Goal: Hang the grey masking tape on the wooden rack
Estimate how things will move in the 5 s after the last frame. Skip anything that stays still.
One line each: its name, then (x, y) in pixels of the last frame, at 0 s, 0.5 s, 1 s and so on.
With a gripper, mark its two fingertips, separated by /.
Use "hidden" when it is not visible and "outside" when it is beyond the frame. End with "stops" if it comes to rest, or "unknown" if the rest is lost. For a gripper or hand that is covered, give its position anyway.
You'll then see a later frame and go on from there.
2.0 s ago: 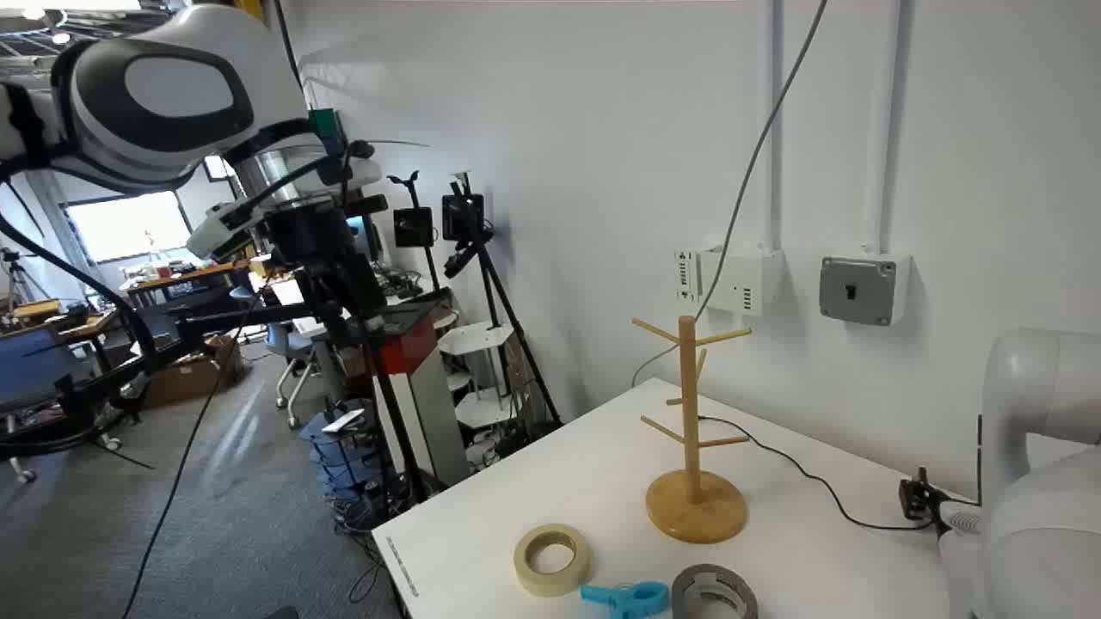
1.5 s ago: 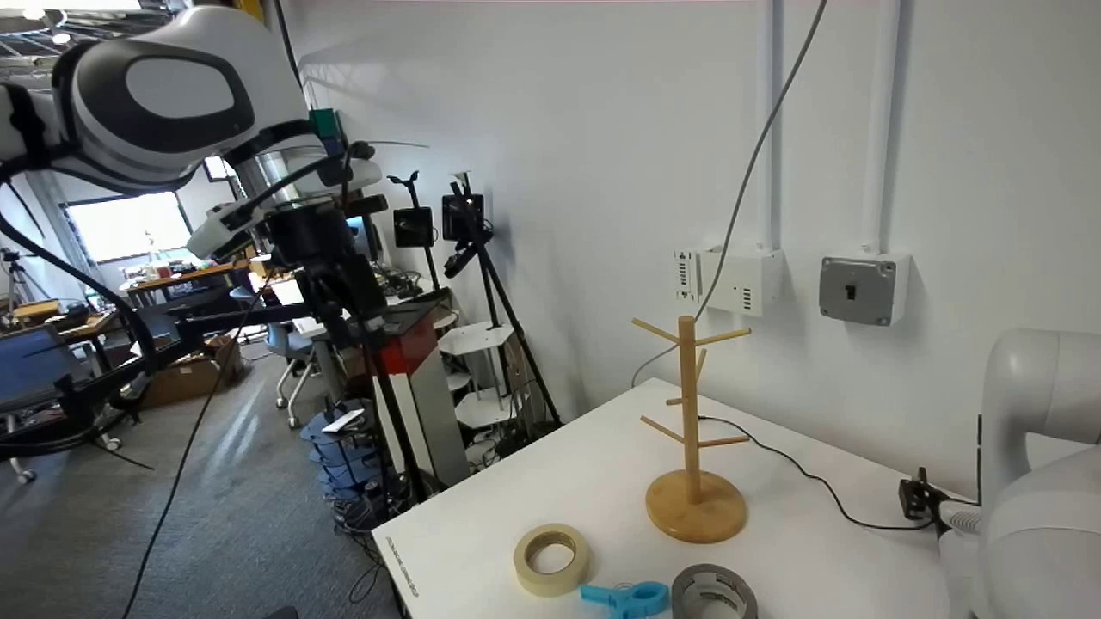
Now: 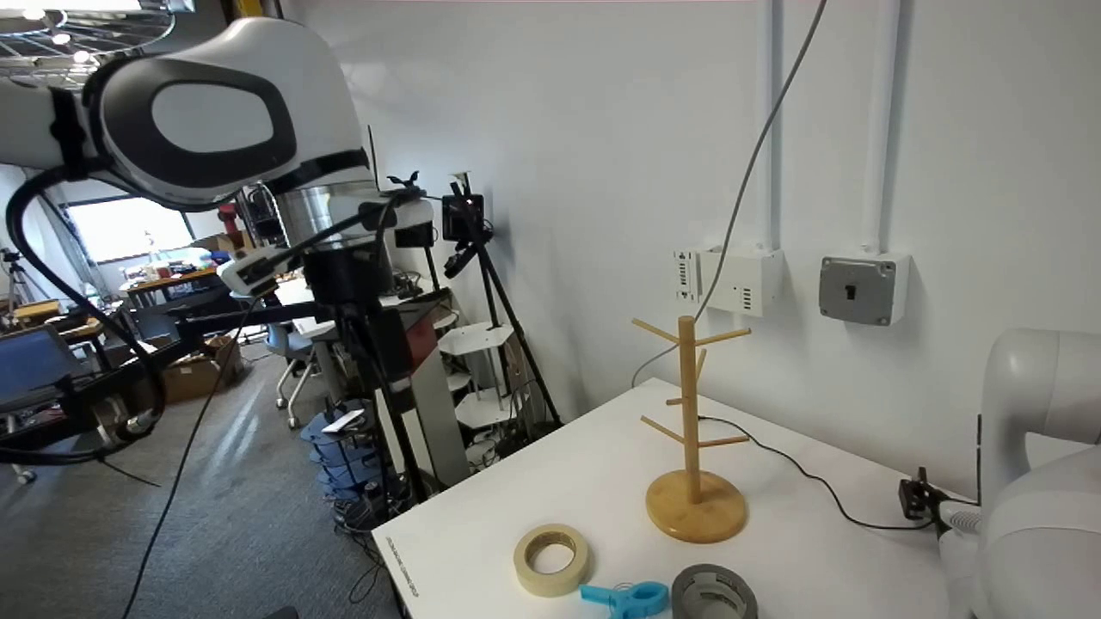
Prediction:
gripper: (406, 408)/(378, 389) (422, 424)/(395, 400) (422, 426)/(395, 401) (460, 426)/(433, 400) (532, 446)/(502, 413) (571, 465)/(538, 428) (579, 476)/(544, 436) (637, 534)/(595, 481) (666, 549)/(620, 496) (665, 562)/(619, 507) (680, 610)/(630, 552)

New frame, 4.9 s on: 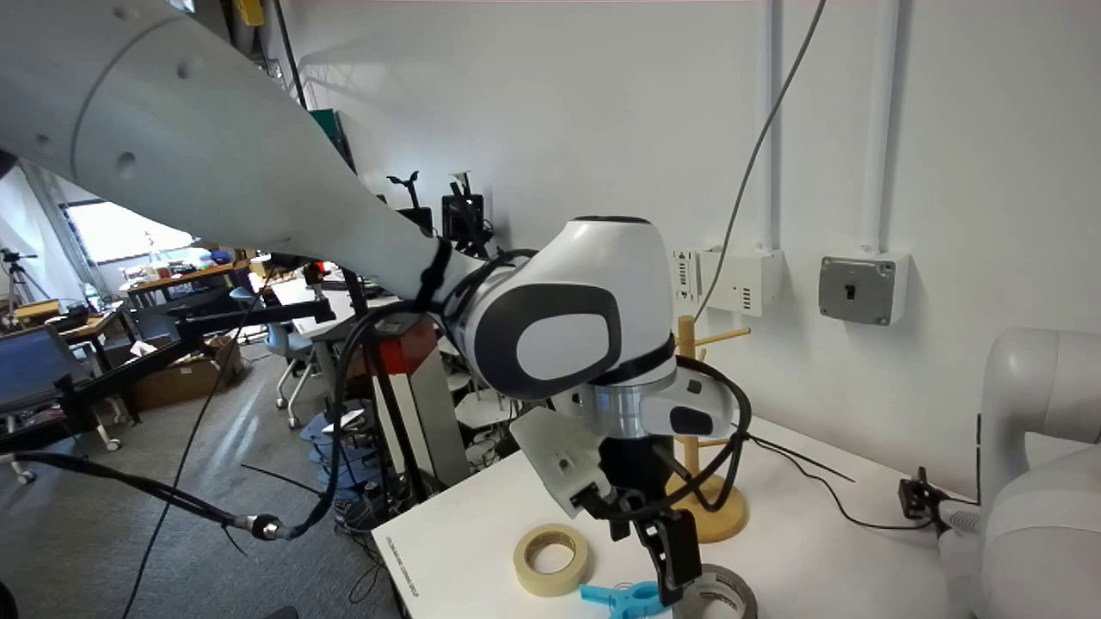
grey tape roll: (714, 604) (714, 604) (714, 604) (714, 604) (714, 604) (714, 604) (717, 605) (720, 607) (727, 605) (720, 586) (709, 548)
gripper: (671, 599)/(624, 541) outside/(653, 569) outside/(658, 568) outside/(660, 598) outside/(687, 600) outside/(707, 615) outside outside outside outside (747, 590)/(736, 580)

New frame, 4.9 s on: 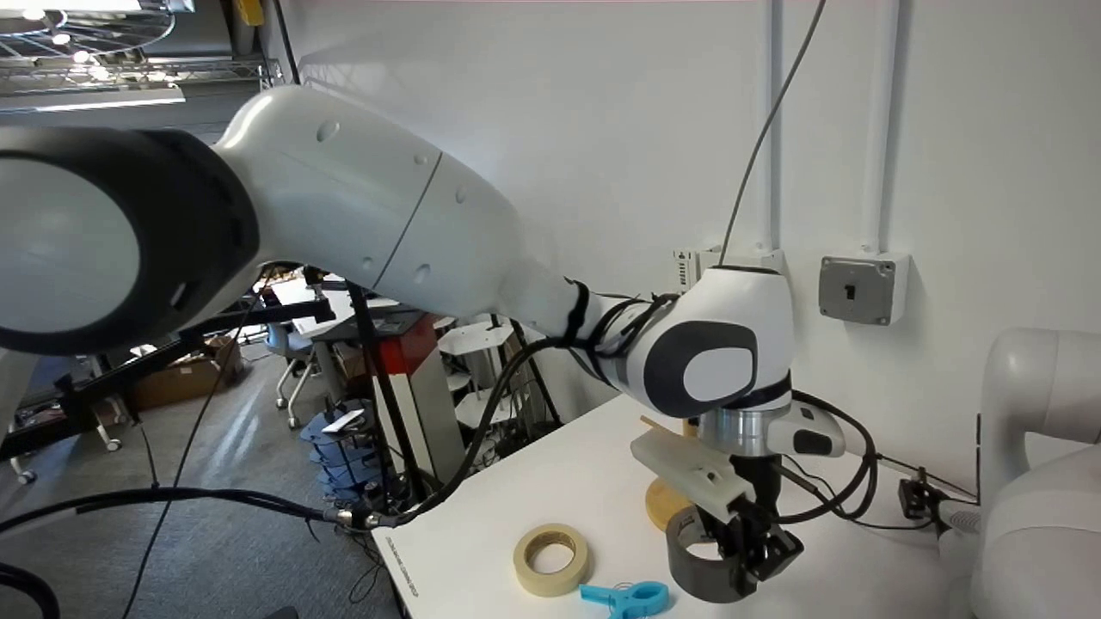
grey tape roll: (710, 554) (698, 515) (695, 471) (690, 437) (684, 422) (676, 409) (667, 406) (664, 414) (675, 419) (677, 424) (666, 425)
gripper: (749, 596)/(737, 585) (736, 555)/(724, 546) (738, 504)/(726, 496) (733, 460)/(721, 454) (724, 438)/(713, 433) (716, 425)/(705, 420) (704, 420)/(692, 416) (698, 435)/(688, 430) (699, 432)/(689, 428) (716, 440)/(679, 425) (727, 443)/(672, 421)

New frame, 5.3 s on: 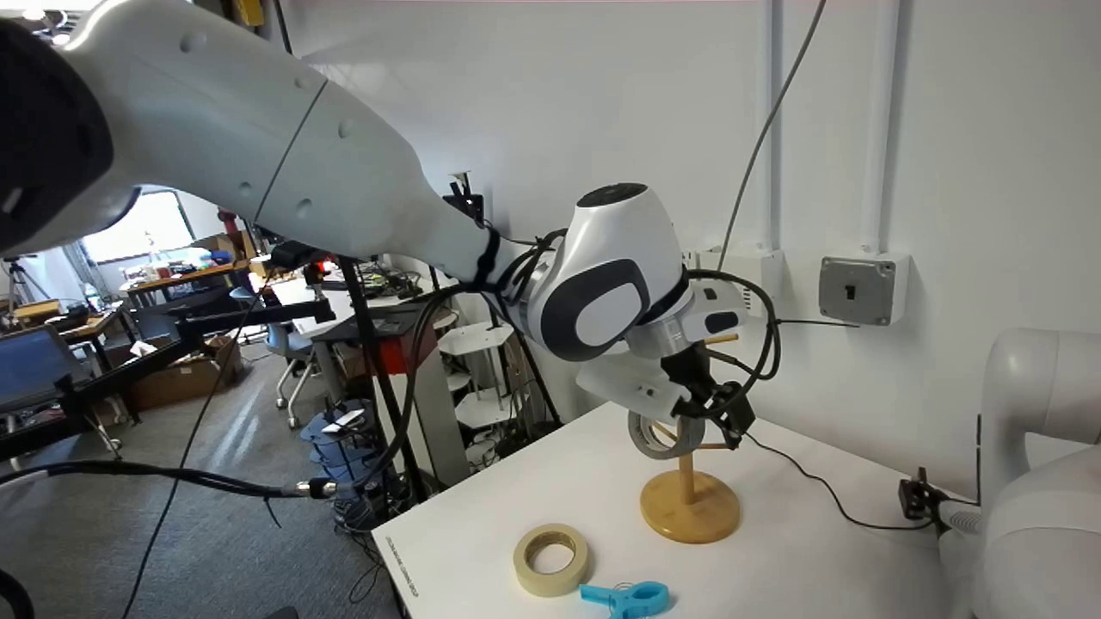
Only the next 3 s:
gripper: (734, 444)/(677, 421) (716, 437)/(659, 414) (682, 419)/(627, 398) (653, 410)/(599, 391) (632, 404)/(578, 389) (622, 408)/(568, 393) (622, 408)/(568, 393)

